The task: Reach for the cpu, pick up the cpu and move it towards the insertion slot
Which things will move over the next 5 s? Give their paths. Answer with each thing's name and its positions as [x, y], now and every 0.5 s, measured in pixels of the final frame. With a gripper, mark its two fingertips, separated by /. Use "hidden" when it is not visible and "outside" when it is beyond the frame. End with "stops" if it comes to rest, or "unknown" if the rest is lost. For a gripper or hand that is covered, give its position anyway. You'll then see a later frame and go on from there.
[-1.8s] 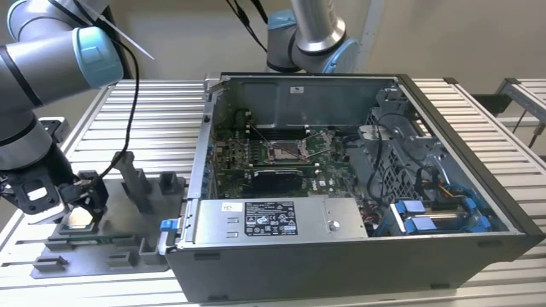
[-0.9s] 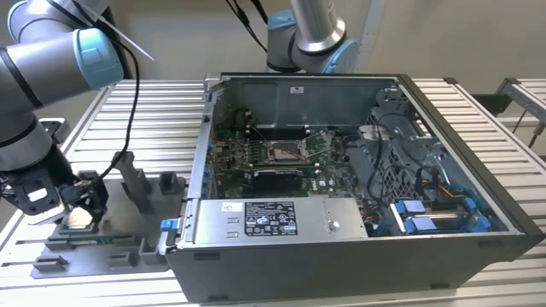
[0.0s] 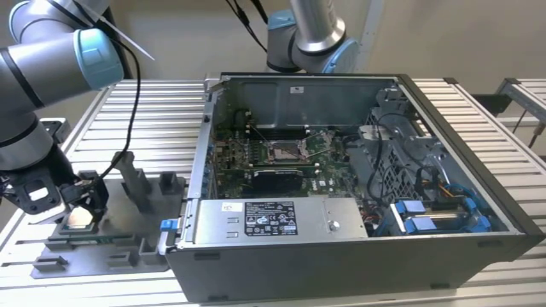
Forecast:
square silver CPU chip: [79, 218] [79, 218] [79, 218] [79, 218] [79, 218] [78, 217] [77, 215] [76, 214] [74, 212] [70, 208] [66, 203]
gripper: [101, 213]/[51, 215] [101, 213]/[51, 215] [101, 213]/[51, 215] [98, 213]/[56, 216] [80, 218]/[80, 218] [80, 218]/[80, 218] [80, 218]/[80, 218] [78, 215]/[78, 215] [76, 212]/[76, 212] [74, 211]/[74, 211] [72, 208]/[72, 208]

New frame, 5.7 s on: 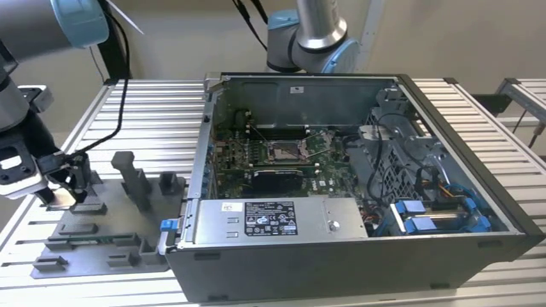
square silver CPU chip: [61, 198] [56, 192] [52, 186] [47, 181] [43, 177] [38, 171] [34, 166] [29, 161] [25, 155] [20, 150] [17, 146]
gripper: [66, 199]/[66, 199] [61, 193]/[61, 193] [57, 188]/[57, 188] [53, 182]/[53, 182] [49, 177]/[49, 177] [46, 173]/[46, 173] [43, 169]/[43, 169] [38, 162]/[38, 162] [33, 156]/[33, 156] [29, 151]/[29, 151] [27, 148]/[27, 148]

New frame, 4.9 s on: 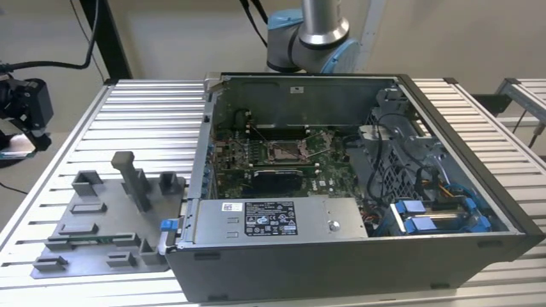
square silver CPU chip: [17, 147] [17, 145] [17, 144] [16, 143] [19, 142] [24, 142] [30, 142] [36, 142] [42, 142] [48, 141] [54, 141]
gripper: [27, 148]/[27, 148] [25, 145]/[25, 145] [25, 145]/[25, 145] [25, 145]/[25, 145] [28, 145]/[28, 145] [33, 145]/[33, 145] [39, 145]/[39, 145] [45, 144]/[45, 144] [51, 144]/[51, 144] [57, 144]/[57, 144] [62, 144]/[62, 144]

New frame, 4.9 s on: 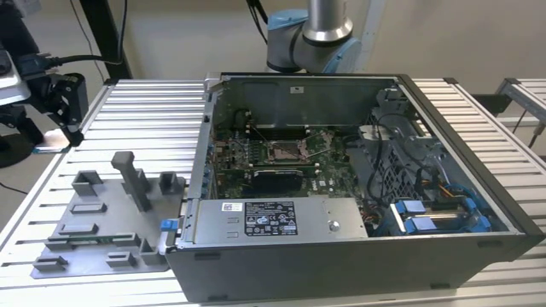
square silver CPU chip: [53, 141] [59, 141] [65, 141] [70, 140] [75, 140] [80, 140] [84, 140] [89, 140] [93, 140] [97, 140] [101, 140]
gripper: [61, 144]/[61, 144] [68, 144]/[68, 144] [73, 144]/[73, 144] [78, 144]/[78, 144] [82, 144]/[82, 144] [87, 144]/[87, 144] [91, 143]/[91, 143] [96, 143]/[96, 143] [100, 143]/[100, 143] [104, 143]/[104, 143] [107, 143]/[107, 143]

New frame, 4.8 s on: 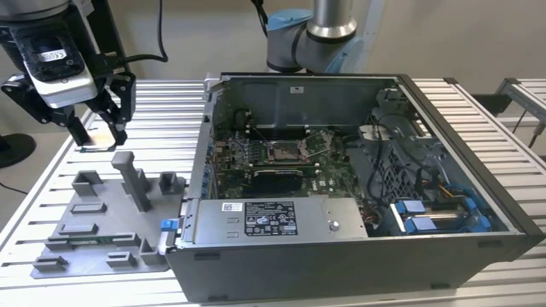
square silver CPU chip: [99, 140] [103, 139] [107, 139] [111, 139] [114, 139] [118, 139] [121, 139] [124, 139] [127, 138] [131, 138] [138, 137]
gripper: [106, 143]/[106, 143] [110, 143]/[110, 143] [113, 143]/[113, 143] [117, 143]/[117, 143] [120, 143]/[120, 143] [124, 143]/[124, 143] [127, 143]/[127, 143] [130, 143]/[130, 143] [133, 143]/[133, 143] [135, 142]/[135, 142] [142, 142]/[142, 142]

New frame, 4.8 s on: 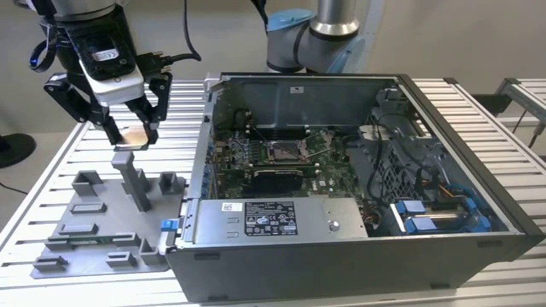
square silver CPU chip: [133, 137] [146, 137] [159, 136] [170, 136] [178, 136] [186, 135] [196, 135] [207, 134] [214, 134] [218, 133] [223, 133]
gripper: [138, 142]/[138, 142] [148, 142]/[148, 142] [162, 142]/[162, 142] [173, 141]/[173, 141] [180, 141]/[180, 141] [188, 141]/[188, 141] [198, 141]/[198, 141] [208, 140]/[208, 140] [215, 140]/[215, 140] [220, 140]/[220, 140] [223, 140]/[223, 140]

